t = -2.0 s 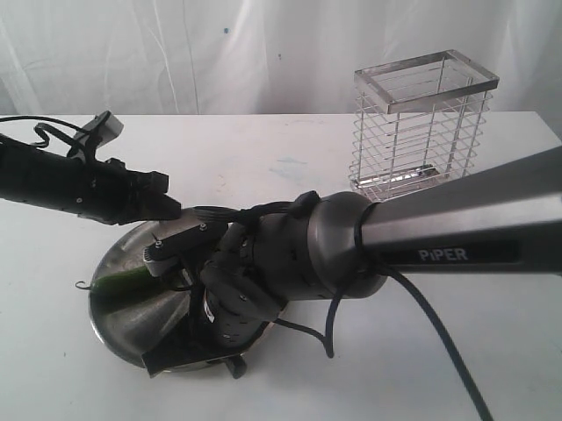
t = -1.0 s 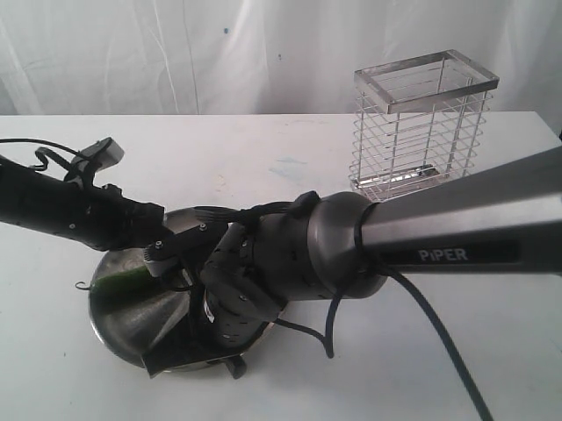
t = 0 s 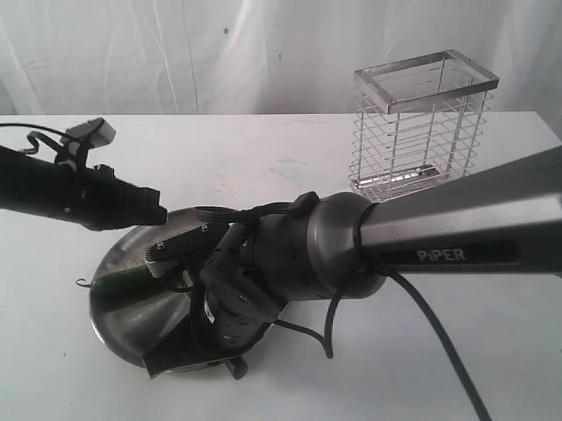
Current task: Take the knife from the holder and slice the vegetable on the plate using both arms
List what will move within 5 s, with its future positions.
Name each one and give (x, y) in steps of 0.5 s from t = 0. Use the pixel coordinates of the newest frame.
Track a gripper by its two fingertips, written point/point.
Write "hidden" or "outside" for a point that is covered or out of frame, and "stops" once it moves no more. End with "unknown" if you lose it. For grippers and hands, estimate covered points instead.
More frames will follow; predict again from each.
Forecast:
black knife: (197, 305) (208, 302) (219, 299) (200, 297) (184, 314) (179, 328) (177, 333) stops
robot's left gripper: (164, 219)/(167, 218) (169, 257)/(171, 256) (168, 216)/(170, 215) (141, 207)/(143, 207) (128, 231)/(131, 231) (133, 230)/(136, 229) (141, 224)/(144, 224) (173, 237)/(175, 236) (175, 248)/(177, 247) (178, 265)/(180, 263) (177, 239)/(180, 238)
robot's right gripper: (207, 350)/(221, 342) (207, 354)/(222, 345) (219, 351)/(233, 342) (197, 349)/(213, 340) (183, 352)/(201, 346) (170, 384)/(188, 379) stops

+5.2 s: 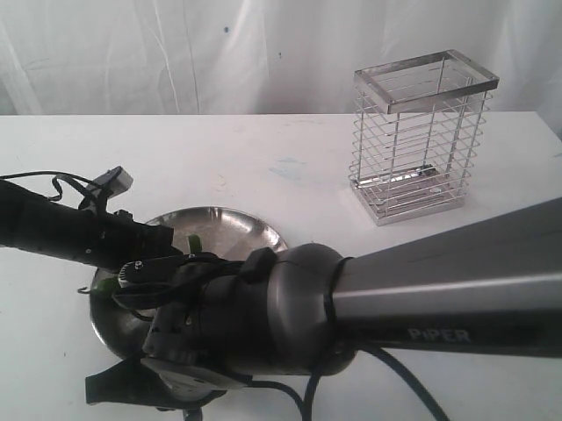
black knife: (178, 335) (180, 337) hidden hidden hidden (194, 343) (188, 337) (179, 334) (176, 328) (184, 318) (198, 300)
green cucumber: (132, 287) (134, 287) (138, 296) (141, 305) (134, 308) (134, 307) (130, 307) (124, 305) (121, 304) stops
round steel plate: (191, 289) (191, 289) (193, 290) (194, 292) (187, 295) (187, 294) (183, 293) (178, 291) stops
robot's left gripper: (181, 267)/(183, 266) (182, 237)/(184, 236) (179, 263)/(181, 262) (169, 250)/(171, 250) (156, 277)/(158, 276) (158, 280)/(160, 279) (155, 286)/(157, 285) (161, 279)/(163, 278) (171, 303)/(173, 302) (164, 259)/(167, 258) (162, 233)/(164, 232)
robot's right gripper: (172, 384)/(190, 380) (175, 386)/(193, 382) (196, 401)/(214, 394) (206, 419)/(224, 411) (205, 406)/(222, 398) (202, 389)/(219, 382) (188, 386)/(205, 378) (181, 381)/(197, 373) (192, 390)/(208, 381) (196, 382)/(212, 373) (213, 336)/(228, 327)

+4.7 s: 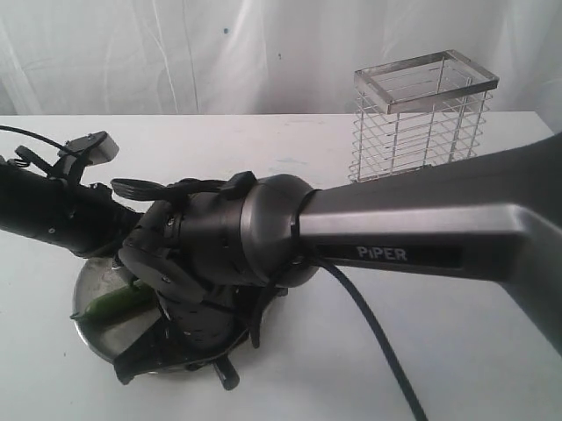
black knife: (187, 314) (205, 291) (207, 283) (199, 284) (182, 292) stops
small cucumber piece: hidden hidden hidden (163, 251) (145, 253) stops
robot's left gripper: (164, 250)/(166, 250) (151, 224)/(154, 223) (89, 200)/(92, 199) (4, 205)/(6, 205) outside outside stops
robot's right gripper: (203, 358)/(219, 349) (221, 325)/(236, 317) (227, 311)/(241, 304) (209, 315)/(233, 303) (155, 211)/(161, 209) (176, 207)/(177, 207) (185, 209)/(185, 209) (428, 191)/(428, 191) outside outside outside

